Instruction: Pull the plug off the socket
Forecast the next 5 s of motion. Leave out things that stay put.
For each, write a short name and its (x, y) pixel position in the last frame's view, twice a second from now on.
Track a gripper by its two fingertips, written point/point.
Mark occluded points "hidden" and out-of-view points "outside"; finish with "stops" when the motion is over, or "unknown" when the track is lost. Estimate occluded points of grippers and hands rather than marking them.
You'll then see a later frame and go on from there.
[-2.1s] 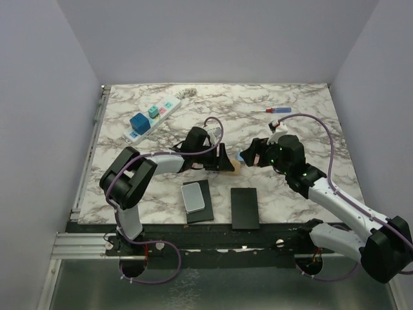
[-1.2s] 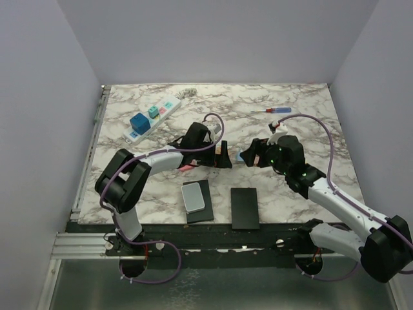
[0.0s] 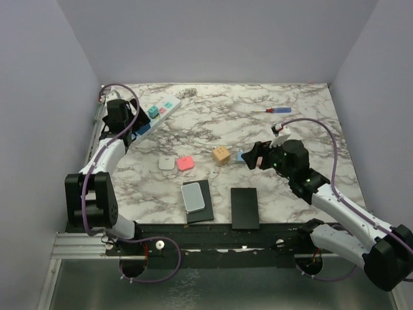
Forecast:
white power strip: (152, 120) (152, 120) (152, 120) (152, 120) (164, 119) (184, 122) (201, 128) (210, 131) (212, 132) stops
dark blue cube adapter: (140, 123) (140, 123) (140, 123) (141, 123) (149, 122) (166, 122) (182, 125) (191, 127) (193, 129) (193, 128) (195, 126)
teal plug: (153, 112) (153, 112) (153, 112) (154, 112) (164, 112) (184, 115) (202, 122) (212, 126) (213, 127) stops
robot's left gripper: (129, 126)/(146, 116) (128, 124)/(144, 115) (131, 123)/(146, 115) (133, 122)/(146, 115) (139, 120)/(152, 115) (165, 118)/(179, 117) (182, 119)/(194, 122) (188, 122)/(202, 125) (188, 128)/(204, 129) (190, 126)/(202, 127) (192, 123)/(203, 127)
robot's right gripper: (242, 155)/(257, 151) (243, 156)/(258, 152) (242, 158)/(257, 154) (241, 160)/(255, 156) (242, 158)/(257, 155) (243, 157)/(258, 154) (243, 157)/(256, 153) (232, 144)/(242, 138) (218, 135)/(228, 128) (216, 133)/(226, 126) (214, 132)/(223, 125)

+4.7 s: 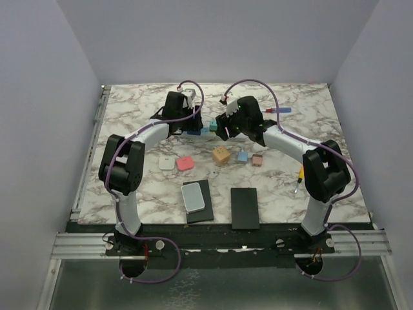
light blue plug: (242, 156) (243, 160) (243, 161) (243, 161) (243, 161) (243, 161) (243, 162) stops
robot's right gripper: (216, 134)/(225, 127) (214, 132)/(222, 125) (212, 132)/(220, 124) (209, 133)/(216, 126) (211, 131)/(216, 127) stops

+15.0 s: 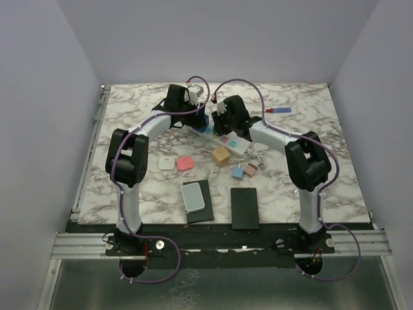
teal plug: (219, 130) (219, 130) (220, 129) (220, 129) hidden hidden hidden hidden (228, 174) (226, 176) (223, 178)
robot's left gripper: (195, 121)/(205, 124) (194, 121)/(205, 125) (195, 121)/(205, 125) (196, 121)/(206, 124) (196, 121)/(206, 125) (196, 121)/(206, 125) (196, 121)/(206, 125) (193, 124)/(205, 127) (188, 129)/(202, 132) stops
robot's right gripper: (216, 129)/(220, 126) (213, 132)/(217, 128) (215, 130)/(219, 127) (218, 128)/(222, 125) (215, 133)/(220, 129) (212, 130)/(216, 126) (215, 128)/(219, 124) (238, 127)/(243, 126) (232, 166)/(236, 164) (220, 176)/(224, 175) (219, 174)/(229, 171)

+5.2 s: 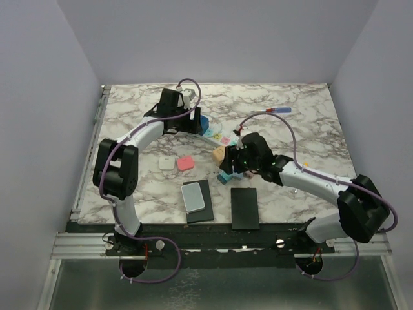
robot's left gripper: (187, 126)/(202, 129) (187, 124)/(202, 127) (187, 123)/(202, 126) (193, 123)/(208, 126) (189, 118)/(206, 120) (191, 120)/(207, 124) (194, 121)/(205, 124) stops
robot's right gripper: (221, 166)/(232, 163) (243, 149)/(258, 151) (254, 160)/(268, 162) (266, 153)/(271, 154) (267, 151)/(271, 151) stops

